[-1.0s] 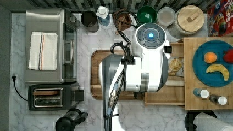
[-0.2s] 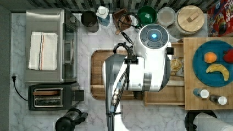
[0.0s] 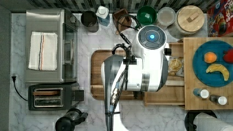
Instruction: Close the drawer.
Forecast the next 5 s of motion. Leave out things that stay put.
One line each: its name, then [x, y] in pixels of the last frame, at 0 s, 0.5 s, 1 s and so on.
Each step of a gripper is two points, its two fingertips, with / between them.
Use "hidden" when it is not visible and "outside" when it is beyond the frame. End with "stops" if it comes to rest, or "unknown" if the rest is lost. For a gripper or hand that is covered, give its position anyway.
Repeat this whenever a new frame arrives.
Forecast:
wooden drawer with black handle: [165, 74] [165, 74] [165, 74] [165, 74] [165, 74] [165, 74] [165, 74] [169, 74] [174, 74] [185, 74] [197, 74]
bag of chips: [170, 66] [170, 66] [170, 66] [170, 66] [170, 66] [170, 66] [170, 66] [174, 66] [179, 66] [188, 66] hidden
pale wooden utensil handle: [175, 83] [175, 83] [175, 83] [175, 83] [175, 83] [175, 83] [175, 83] [180, 83] [185, 83] hidden hidden
gripper: [142, 65]/[136, 59] [134, 69]/[121, 58] [115, 72]/[106, 67] [111, 70]/[108, 69] [117, 74]/[114, 74] [122, 71]/[119, 71] [132, 73]/[129, 73] [140, 72]/[137, 72] [146, 72]/[143, 72] [157, 71]/[154, 72] [171, 70]/[168, 70]

